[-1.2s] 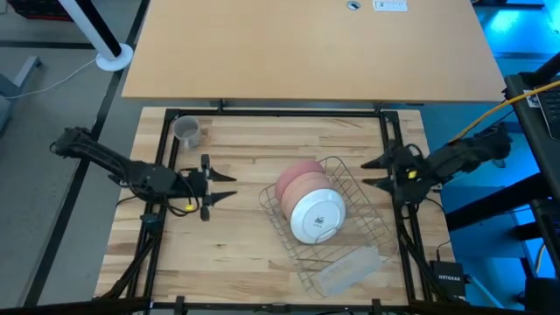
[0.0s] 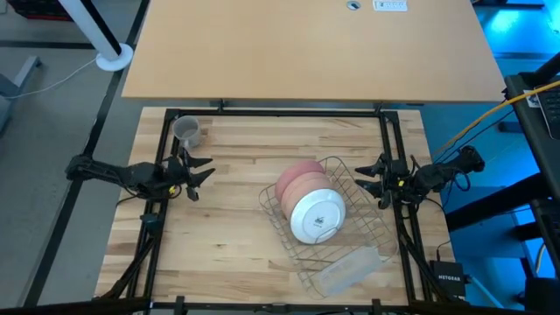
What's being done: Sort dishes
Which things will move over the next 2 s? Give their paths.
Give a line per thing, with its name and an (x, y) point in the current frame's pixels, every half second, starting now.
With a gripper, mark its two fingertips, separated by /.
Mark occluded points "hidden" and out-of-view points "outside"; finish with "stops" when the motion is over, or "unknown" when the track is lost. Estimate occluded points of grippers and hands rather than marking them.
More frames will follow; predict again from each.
robot's right gripper: (355, 181)/(355, 171) (350, 186)/(351, 177) (350, 192)/(349, 183) stops

